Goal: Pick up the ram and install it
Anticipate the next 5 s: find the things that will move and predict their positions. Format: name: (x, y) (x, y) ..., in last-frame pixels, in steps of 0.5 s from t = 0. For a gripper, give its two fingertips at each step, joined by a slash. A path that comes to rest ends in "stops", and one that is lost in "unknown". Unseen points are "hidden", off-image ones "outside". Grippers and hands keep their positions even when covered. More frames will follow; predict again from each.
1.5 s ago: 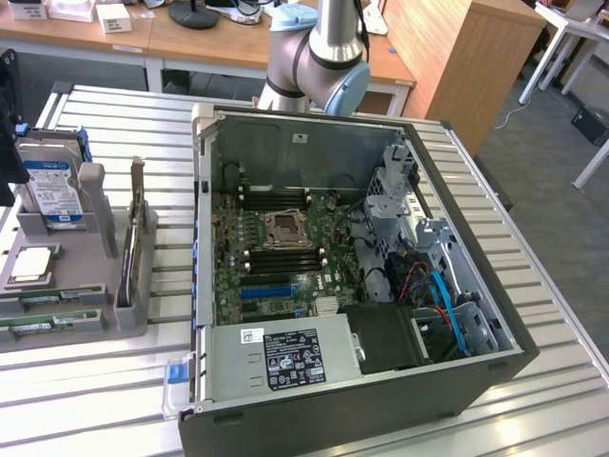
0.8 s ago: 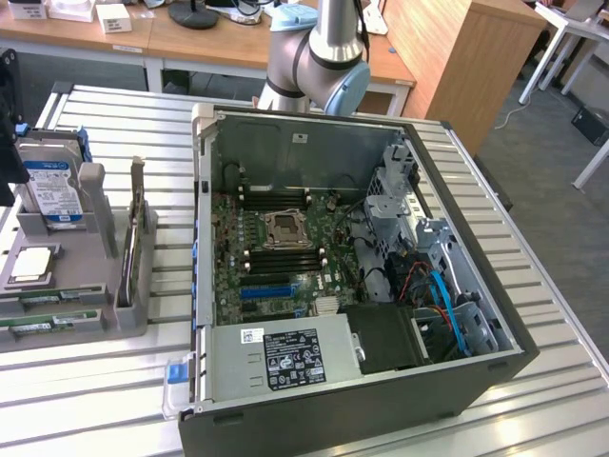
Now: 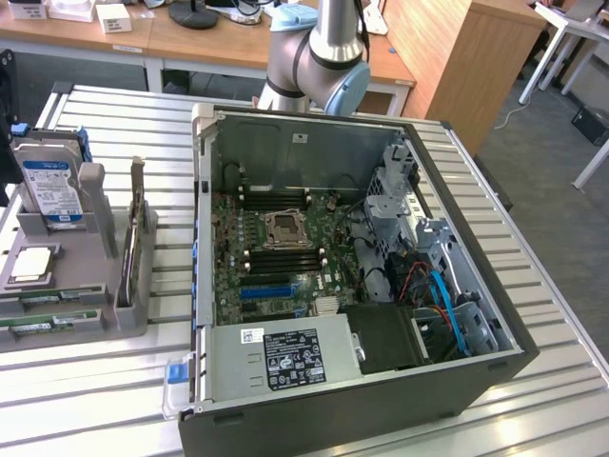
black two-finger gripper: (14, 182)/(0, 205) (15, 185)/(1, 208) (17, 188)/(2, 211) (18, 191)/(2, 214) (19, 194)/(3, 217) (21, 198)/(5, 221) (23, 201)/(7, 225) (25, 205)/(9, 228) (26, 208)/(10, 231) stops

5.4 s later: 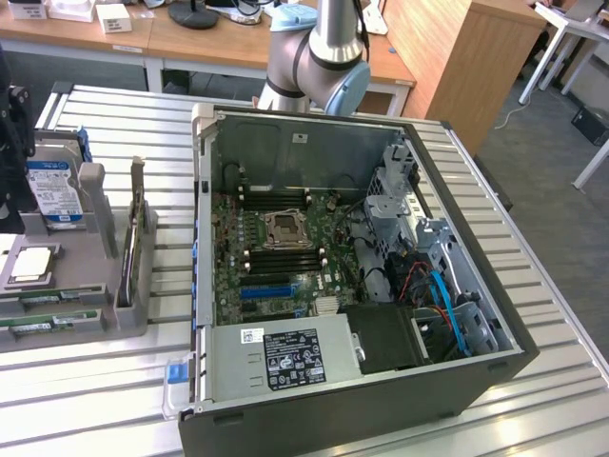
black two-finger gripper: (29, 209)/(13, 232) (30, 209)/(15, 232) (31, 209)/(16, 232) (33, 210)/(18, 233) (33, 212)/(18, 235) (34, 213)/(19, 236) (35, 215)/(20, 238) (36, 217)/(20, 240) (36, 218)/(21, 241) stops

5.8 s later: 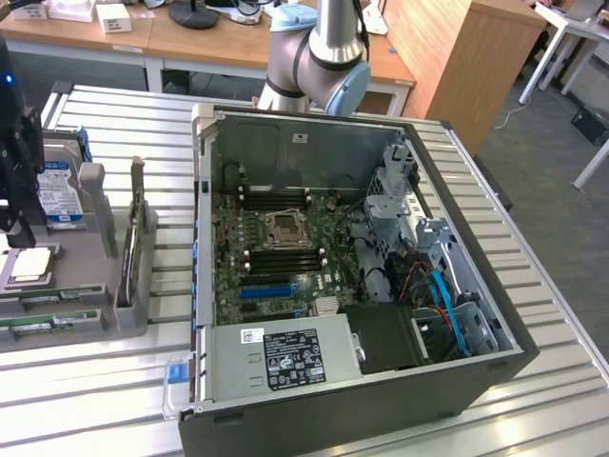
black two-finger gripper: (38, 224)/(24, 247) (39, 226)/(25, 249) (40, 229)/(25, 252) (41, 231)/(26, 254) (41, 234)/(27, 257) (42, 236)/(28, 259) (43, 238)/(29, 261) (43, 240)/(30, 263) (44, 242)/(31, 264) stops

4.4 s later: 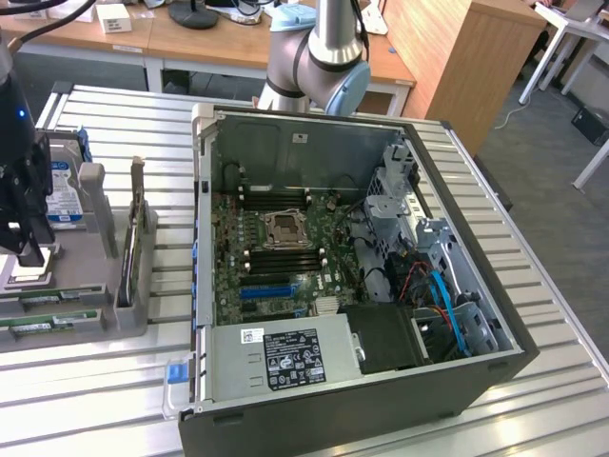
black two-finger gripper: (45, 243)/(31, 266) (45, 244)/(32, 267) (45, 246)/(32, 270) (45, 249)/(30, 273) (45, 252)/(31, 276) (45, 255)/(32, 279) (46, 257)/(33, 281) (46, 260)/(33, 283) stops

